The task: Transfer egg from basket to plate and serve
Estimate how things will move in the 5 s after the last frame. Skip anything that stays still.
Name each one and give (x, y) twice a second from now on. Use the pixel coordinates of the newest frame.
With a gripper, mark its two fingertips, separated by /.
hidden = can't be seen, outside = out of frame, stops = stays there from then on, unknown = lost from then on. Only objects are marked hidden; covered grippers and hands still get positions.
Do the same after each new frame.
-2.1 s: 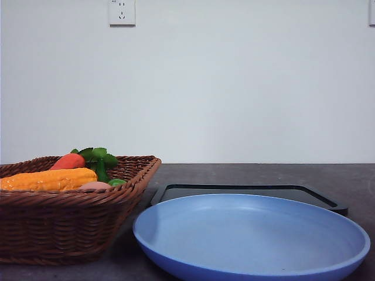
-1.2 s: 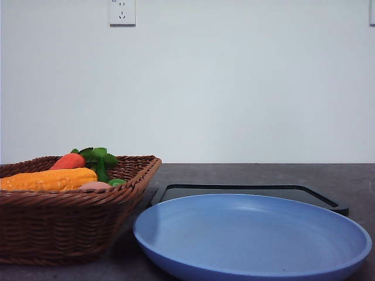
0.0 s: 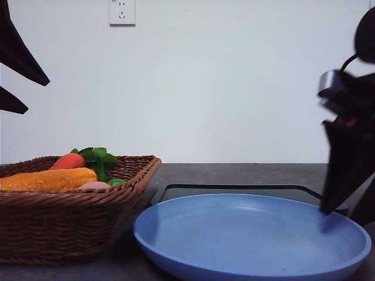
blue plate: (252, 238) (260, 233) (284, 219) (323, 168) (328, 165) (332, 167) (319, 156) (275, 155) (274, 152) (275, 160) (276, 182)
brown egg: (95, 198) (95, 198) (95, 198) (95, 198) (95, 198) (89, 198) (94, 153) (205, 87) (230, 121) (244, 135) (291, 165)
robot's left gripper: (32, 105)/(47, 84) (31, 107)/(48, 82) (40, 132)/(68, 98) (84, 186)/(118, 168) (100, 215)/(126, 204) (96, 219)/(114, 212) (103, 170)/(118, 162) (226, 88)/(242, 73) (256, 118)/(278, 111) (253, 127)/(291, 116) (239, 10)/outside
robot's right gripper: (315, 209)/(334, 220) (303, 236)/(303, 236) (341, 191)/(341, 191) outside outside outside outside (349, 148)/(349, 148) (345, 147)/(345, 147) (345, 147)/(345, 147) (345, 184)/(345, 184)

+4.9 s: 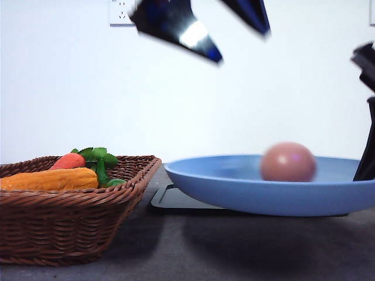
blue plate: (279, 185) (265, 172) (257, 181) (252, 187) stops
brown egg: (288, 165) (302, 162) (243, 173) (211, 179) (218, 179) (212, 179) (207, 179) (207, 179) (211, 179) stops
robot's left gripper: (250, 49)/(286, 24) outside outside outside outside (84, 48)/(84, 48) (39, 79)/(39, 79) (16, 98)/(16, 98) outside outside outside
robot's right gripper: (345, 180)/(345, 180) (315, 177)/(315, 177) (293, 191)/(293, 191) (289, 188)/(301, 197) (308, 122)/(313, 126) (307, 74)/(307, 74) (327, 103)/(327, 103) (330, 103)/(330, 103) stops

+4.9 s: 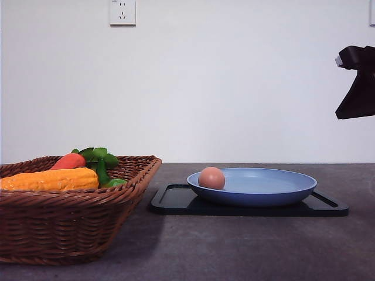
robot's right gripper: (330, 103)/(330, 103) (330, 103)/(330, 103) (331, 102)/(331, 102) outside outside stops

